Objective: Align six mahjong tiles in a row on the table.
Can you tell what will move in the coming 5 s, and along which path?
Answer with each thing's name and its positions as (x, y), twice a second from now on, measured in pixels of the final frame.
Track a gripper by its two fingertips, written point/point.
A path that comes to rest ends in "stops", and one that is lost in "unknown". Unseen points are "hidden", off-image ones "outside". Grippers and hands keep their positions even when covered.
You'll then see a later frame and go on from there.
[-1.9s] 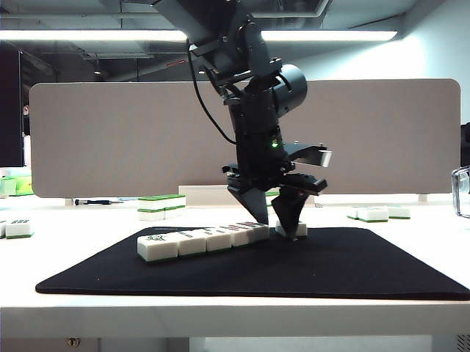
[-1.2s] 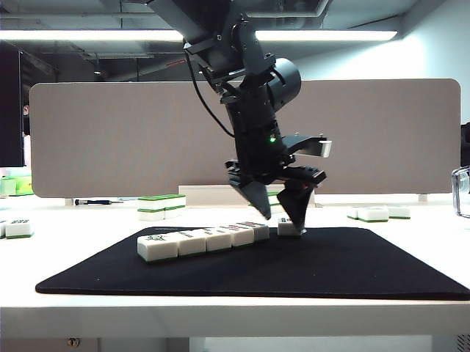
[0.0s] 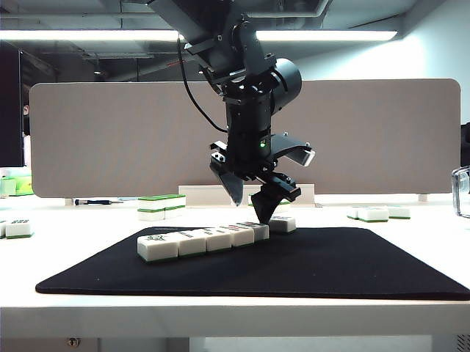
white and green mahjong tile: (281, 224) (280, 224) (280, 224) (280, 224) (281, 224) (282, 224) (272, 213) (268, 217) (262, 224) (261, 227) (261, 230)
white and green mahjong tile: (212, 240) (212, 240) (212, 240) (212, 240) (212, 240) (212, 240) (212, 240) (212, 240) (207, 241) (205, 242) (203, 242)
white and green mahjong tile: (186, 243) (186, 243) (186, 243) (186, 243) (186, 243) (186, 243) (186, 243) (186, 243) (181, 245) (178, 246) (176, 246)
white and green mahjong tile: (157, 248) (157, 248) (157, 248) (157, 248) (157, 248) (157, 248) (157, 248) (157, 248) (150, 250) (148, 251) (146, 251)
robot's left gripper: (240, 204)/(264, 224) (250, 182)/(280, 196) (270, 197)/(302, 203) (267, 206)/(298, 209) (267, 221)/(297, 226) (275, 218)/(294, 222) (266, 212)/(285, 215) (260, 213)/(280, 215) (254, 219)/(274, 222) (249, 226)/(270, 229) (246, 228)/(275, 233)

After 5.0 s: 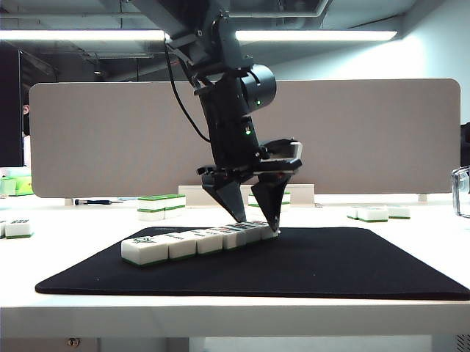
robot's left gripper: (247, 226)/(276, 230) (237, 165)/(255, 163) (229, 157)/(234, 157) (217, 64)/(223, 62) (221, 64)/(226, 62) (222, 58)/(227, 57) (152, 31)/(157, 31) (69, 103)/(76, 103) outside outside outside

